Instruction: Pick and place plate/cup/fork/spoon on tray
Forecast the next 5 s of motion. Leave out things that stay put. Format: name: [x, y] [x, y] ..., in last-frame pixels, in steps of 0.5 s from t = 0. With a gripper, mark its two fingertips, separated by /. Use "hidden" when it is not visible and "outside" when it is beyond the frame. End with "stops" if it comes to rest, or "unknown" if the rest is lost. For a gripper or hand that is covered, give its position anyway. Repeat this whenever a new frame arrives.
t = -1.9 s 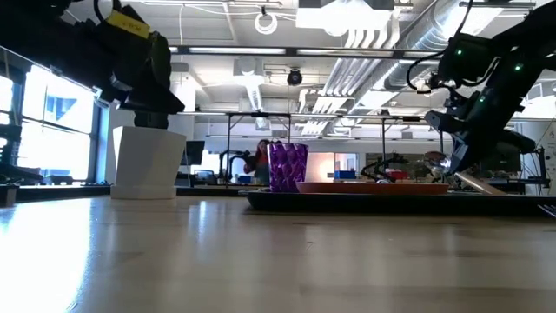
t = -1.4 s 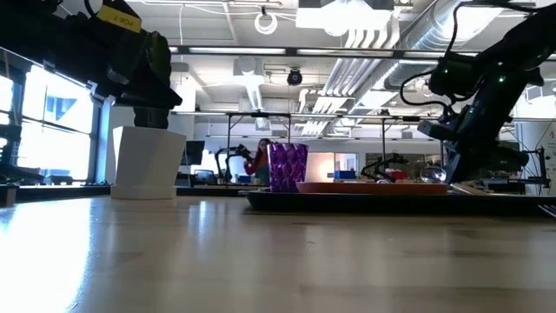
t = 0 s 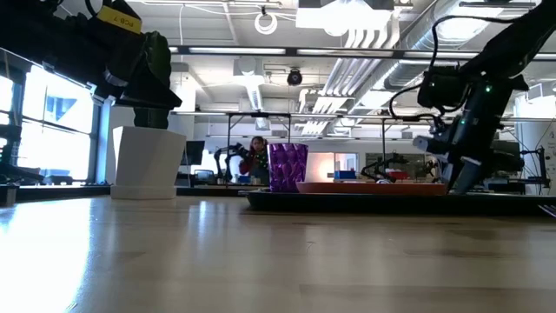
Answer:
robot's left gripper: [176, 104]/[182, 102] [177, 105]/[182, 103] [176, 104]/[182, 102] [187, 109]/[191, 107] [239, 59]/[241, 52] [355, 81]/[366, 69] [491, 98]/[515, 85] [545, 159]/outside [542, 192]/outside outside outside
robot's right gripper: [443, 197]/[454, 199] [479, 172]/[491, 174] [458, 133]/[468, 144] [521, 165]/[527, 172] outside outside outside outside outside outside outside

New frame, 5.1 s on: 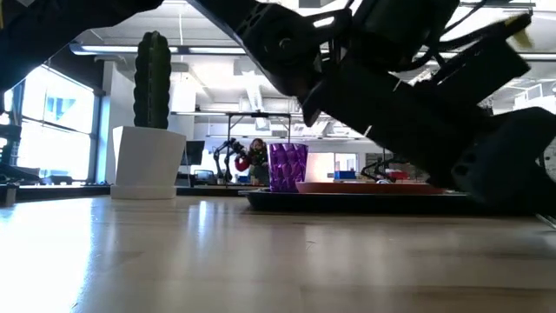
metal fork with pale handle: [546, 217] [546, 217] [546, 217] [546, 217] [546, 217] [539, 209] [524, 189] [508, 169] hidden hidden hidden
robot's left gripper: [552, 203]/outside [507, 186]/[537, 180] [547, 177]/outside [522, 193]/[554, 195] [410, 84]/[423, 77] outside outside outside stops
robot's right gripper: outside outside outside outside outside outside [537, 145]/[538, 145] [461, 124]/[461, 124] [460, 188]/[460, 188] [460, 196]/[460, 196] [456, 199]/[456, 199]

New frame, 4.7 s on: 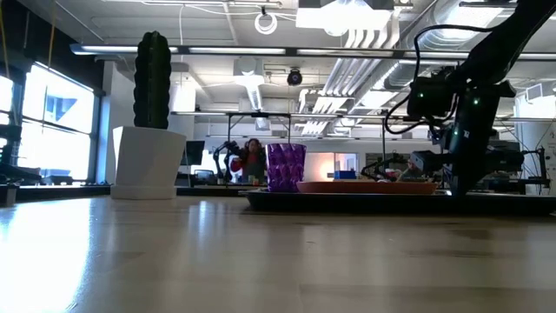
robot's left gripper: outside outside outside outside [204, 1]/outside [178, 20]/[183, 17] [187, 38]/[187, 36] [165, 34]/[164, 34] [147, 41]/[147, 41] [144, 52]/[144, 52] [145, 69]/[145, 69]
robot's right gripper: [454, 200]/[455, 200] [457, 200]/[457, 200] [443, 179]/[452, 179] [376, 116]/[383, 124] outside/[333, 9] outside outside [432, 31]/[432, 31] [457, 30]/[457, 30] [456, 33]/[456, 33] [454, 46]/[454, 46]

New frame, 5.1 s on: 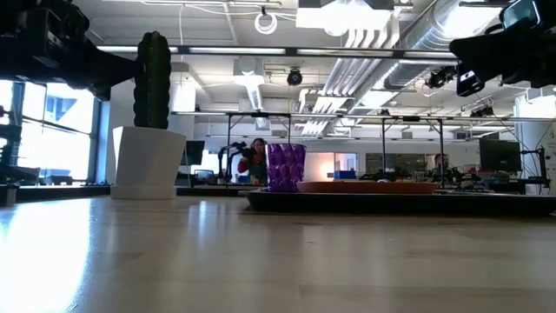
robot's right gripper: [454, 46]/[454, 46] [455, 62]/[455, 62] stops

